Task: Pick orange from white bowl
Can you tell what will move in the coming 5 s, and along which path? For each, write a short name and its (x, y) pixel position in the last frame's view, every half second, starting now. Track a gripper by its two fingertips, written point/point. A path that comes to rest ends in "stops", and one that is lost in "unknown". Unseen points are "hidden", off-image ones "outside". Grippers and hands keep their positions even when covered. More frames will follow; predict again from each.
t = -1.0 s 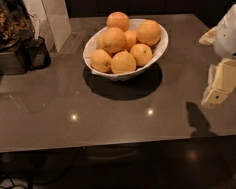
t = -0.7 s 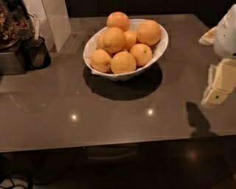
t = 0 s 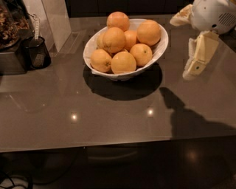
robot gripper: (171, 23)/(187, 77) (169, 14)/(189, 72) (161, 7)/(181, 64) (153, 1)/(172, 52) (146, 0)/(163, 40) (142, 0)/(158, 39) (135, 0)/(150, 38) (129, 0)/(142, 35) (128, 2)/(138, 32) (117, 5)/(129, 38) (110, 10)/(123, 42)

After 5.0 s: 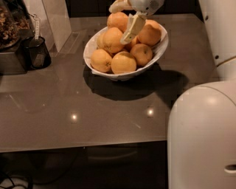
orange: (114, 40) (114, 40) (114, 40) (114, 40) (114, 40) (114, 40) (114, 40) (115, 38) (119, 31) (136, 21) (153, 25)
robot gripper: (110, 10)/(123, 42) (111, 15)/(123, 45) (110, 21)/(121, 48) (108, 24)/(118, 49) (107, 26)/(117, 50) (107, 28)/(117, 50) (108, 30)/(116, 50) (109, 27)/(117, 48) (113, 20)/(121, 43) (130, 8)/(137, 35) (146, 10)/(156, 39)

